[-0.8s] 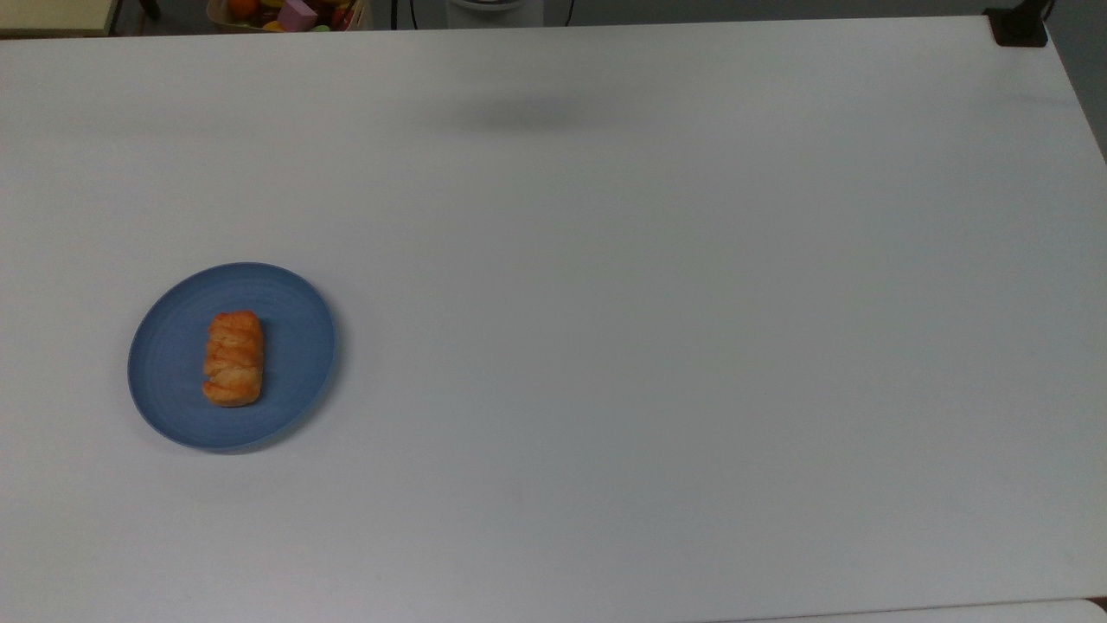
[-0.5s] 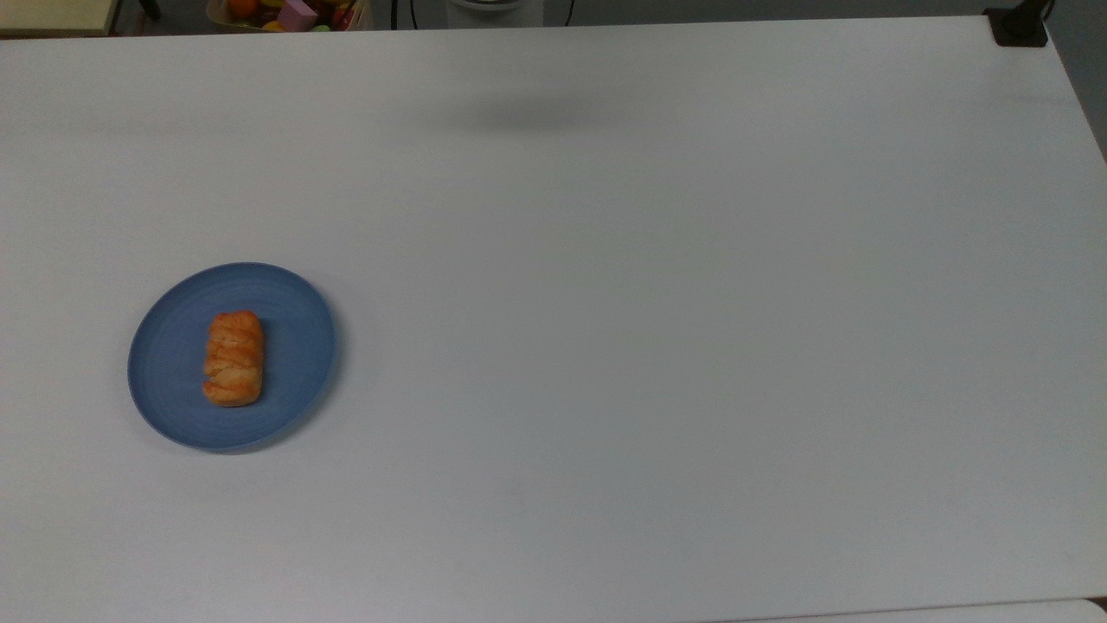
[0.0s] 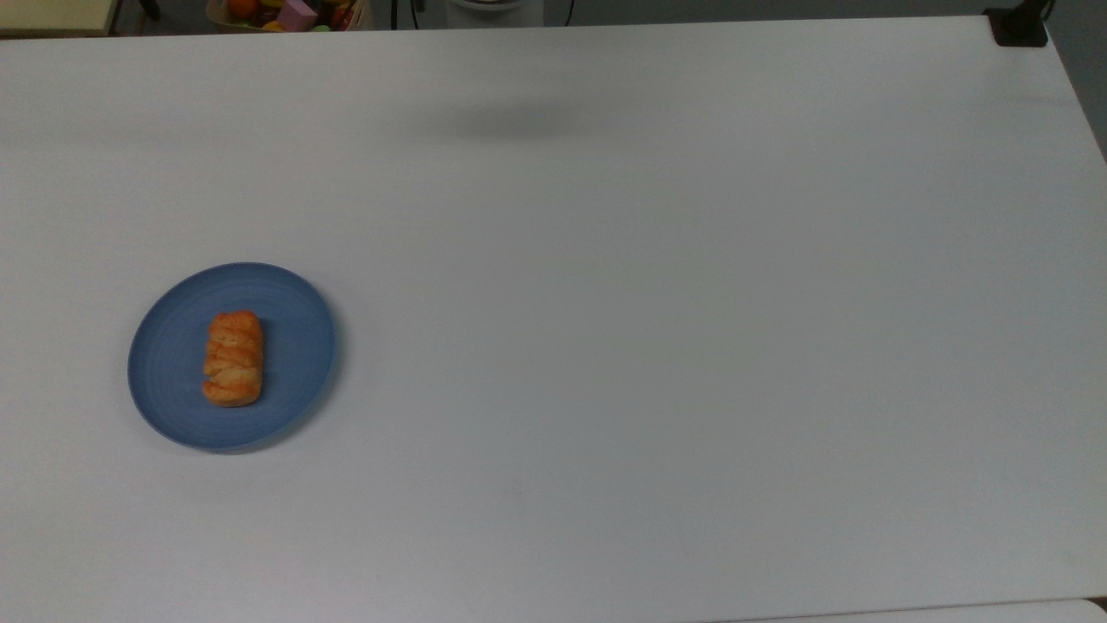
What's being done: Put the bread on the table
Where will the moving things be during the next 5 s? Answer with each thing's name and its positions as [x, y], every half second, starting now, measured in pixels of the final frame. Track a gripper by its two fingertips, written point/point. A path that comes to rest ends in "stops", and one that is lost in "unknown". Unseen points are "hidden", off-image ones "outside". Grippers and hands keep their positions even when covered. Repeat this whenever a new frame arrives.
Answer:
golden-brown bread: [233, 358] [233, 358] [233, 358] [233, 358] [232, 358] [225, 360] [219, 351] [339, 335] [545, 315] [743, 289] [821, 292]
gripper: [318, 3]/[414, 7] [192, 143]/[284, 155] [136, 261]/[220, 275] [171, 333]/[250, 345] [187, 356]/[262, 367] [211, 367]/[248, 372] [203, 362]/[239, 366] [251, 319]/[292, 323] [529, 324]/[568, 329] [742, 285]/[779, 286] [803, 299]/[837, 299]

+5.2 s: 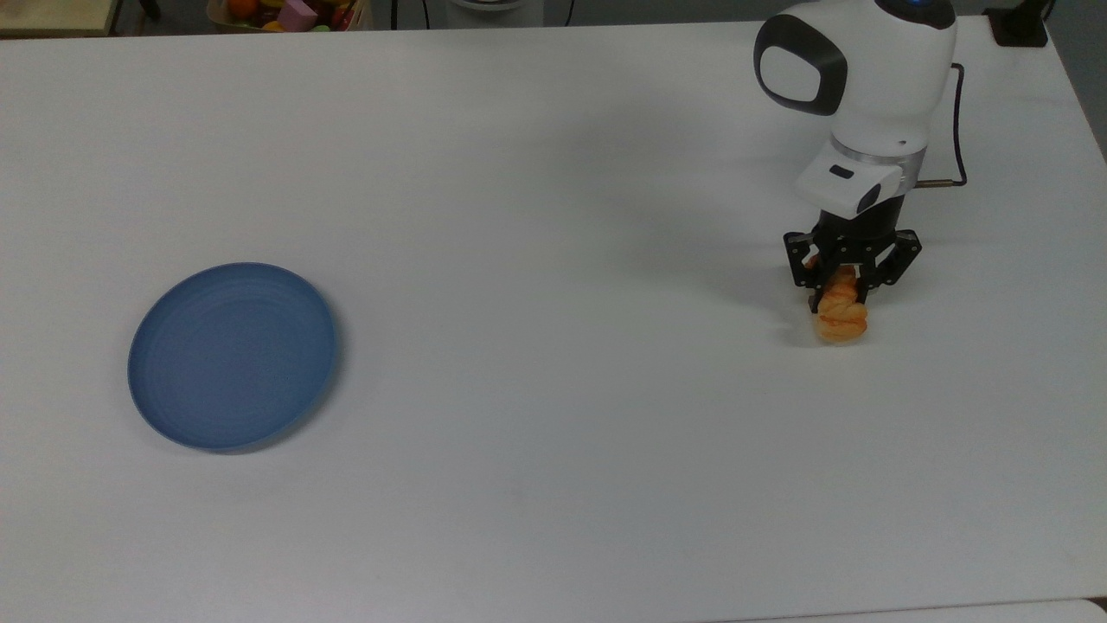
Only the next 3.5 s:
gripper: [818, 306]/[854, 306] [795, 307]/[866, 306] [799, 285]/[882, 287] [659, 254]/[752, 263] [486, 166]/[585, 170] [336, 54]/[434, 55] [323, 4]/[418, 7] [327, 4]/[421, 6]

